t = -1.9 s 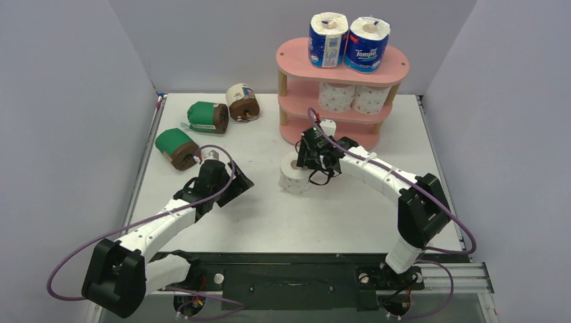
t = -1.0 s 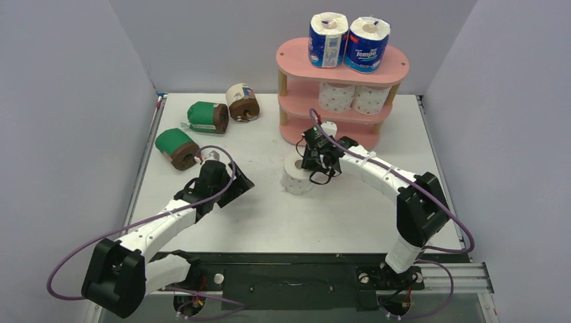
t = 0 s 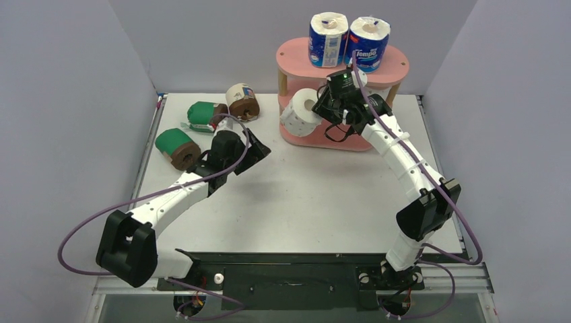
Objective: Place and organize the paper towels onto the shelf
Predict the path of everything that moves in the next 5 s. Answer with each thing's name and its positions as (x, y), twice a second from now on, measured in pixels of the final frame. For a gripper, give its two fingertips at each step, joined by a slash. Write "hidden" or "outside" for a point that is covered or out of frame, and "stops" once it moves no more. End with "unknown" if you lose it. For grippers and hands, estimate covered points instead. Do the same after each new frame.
white dotted paper roll: (302, 112) (304, 110) (303, 106) (300, 105) (299, 103) (299, 103) (300, 103) (301, 102) (303, 100) (304, 97) (304, 94)
robot's left gripper: (254, 160)/(269, 150) (258, 127)/(276, 121) (263, 119)/(281, 121) (266, 115)/(284, 121) (276, 117)/(294, 123) (280, 115)/(299, 120) (282, 114)/(300, 119) (283, 114)/(301, 118) (283, 106)/(302, 110) (283, 104)/(302, 108) (279, 99)/(299, 102)
robot's right gripper: (314, 108)/(319, 112) (317, 105)/(322, 109) (315, 102)/(320, 105) (311, 99)/(316, 103) (309, 97)/(315, 101) (310, 97)/(315, 100) (311, 96)/(316, 100) (307, 93)/(320, 102) (313, 91)/(329, 102) (335, 115)/(350, 124) (349, 146)/(364, 152)

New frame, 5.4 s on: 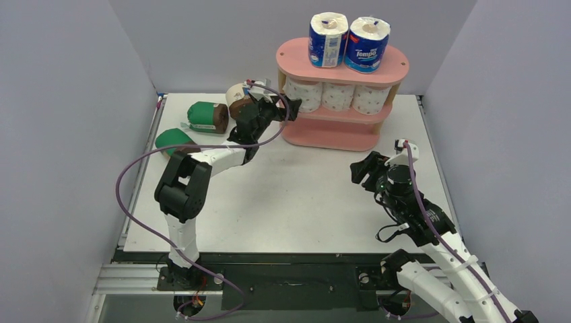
robot's left gripper: (280, 96)/(300, 99) (278, 93)/(298, 95) (279, 91)/(299, 94) (278, 92)/(298, 94) (272, 97)/(293, 99) (249, 127)/(270, 120) (199, 158)/(215, 139) (168, 168)/(178, 145) (168, 165)/(171, 142) (162, 161)/(164, 138) (189, 159)/(194, 138)
robot's right gripper: (352, 165)/(365, 169) (357, 169)/(369, 174) (367, 168)/(380, 173) (372, 168)/(386, 174) (367, 171)/(380, 178) (357, 171)/(372, 177) (350, 176)/(364, 182) (346, 180)/(359, 185) stops

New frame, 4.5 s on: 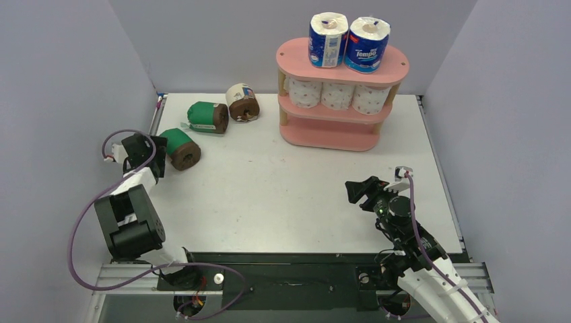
green-wrapped brown paper roll: (178, 148) (181, 146) (181, 146) (180, 146) (187, 147) (196, 147) (202, 147) stops
robot's left gripper: (164, 162)/(166, 139) (191, 158)/(196, 137) (177, 156)/(182, 133) (147, 151)/(152, 128) (162, 152)/(169, 131) (185, 151)/(194, 131) (180, 158)/(187, 138) (186, 153)/(193, 134) (200, 154)/(207, 136) (203, 150)/(206, 140) (204, 148)/(206, 142)

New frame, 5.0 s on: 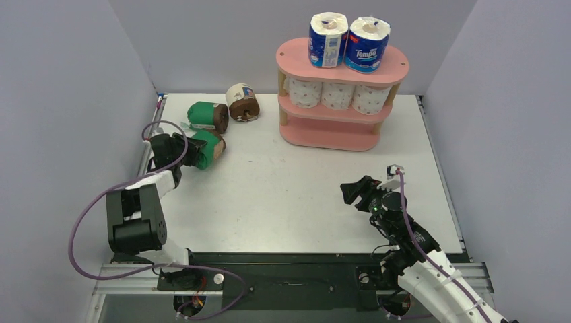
green-wrapped brown paper roll: (204, 149) (233, 155) (271, 172) (288, 181) (289, 185) (289, 185) (291, 185) (297, 182) stops
robot's left gripper: (203, 148)/(206, 142) (245, 153)/(251, 151) (288, 175)/(295, 177) (290, 183)/(296, 186) (291, 178)/(307, 186) (293, 178)/(305, 184) (298, 178)/(302, 180) (305, 152)/(308, 153) (289, 153)/(309, 161) (238, 179)/(258, 176) (232, 191)/(251, 187)
robot's right gripper: (341, 185)/(354, 189) (342, 182)/(356, 185) (351, 175)/(365, 179) (355, 175)/(370, 180) (356, 177)/(371, 182) (358, 179)/(372, 184) (361, 180)/(375, 185) (370, 179)/(384, 185) (360, 180)/(374, 186) (314, 174)/(330, 177) (301, 168)/(317, 171)

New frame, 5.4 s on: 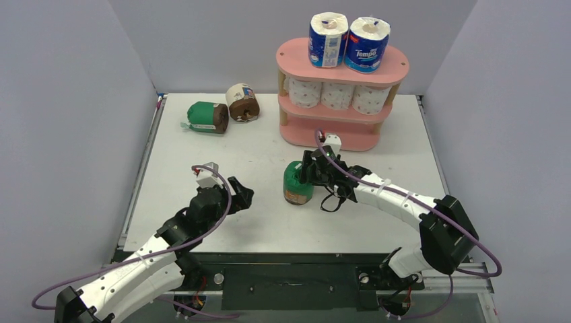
green-wrapped brown paper roll: (299, 182) (299, 182) (312, 178) (365, 159) (368, 150) (368, 144) (366, 142) stops
robot's right gripper: (300, 174)/(316, 176) (303, 176)/(312, 177) (319, 172)/(325, 173) (375, 157)/(380, 161) (380, 140)/(385, 144) (379, 139)/(384, 143) (376, 138)/(380, 142) (374, 132)/(378, 137) (370, 130)/(377, 138) (371, 126)/(379, 136) (376, 130)/(384, 140)

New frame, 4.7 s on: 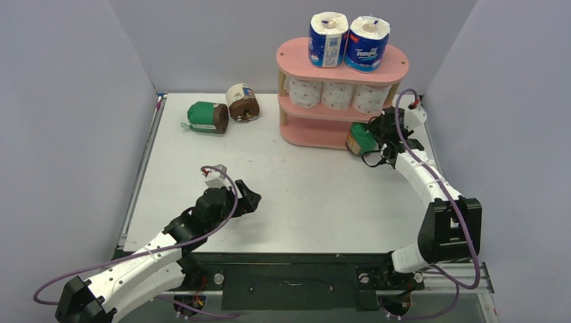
green-wrapped brown paper roll: (365, 138) (365, 137) (365, 137) (364, 137) (362, 134) (359, 130) stops
robot's right gripper: (373, 124)/(381, 134) (382, 144)/(389, 153) (379, 157)/(384, 163) (374, 154)/(378, 159) (371, 144)/(374, 150) (369, 138)/(372, 143) (364, 144)/(368, 150) (349, 143)/(353, 150) (348, 134)/(351, 141) stops

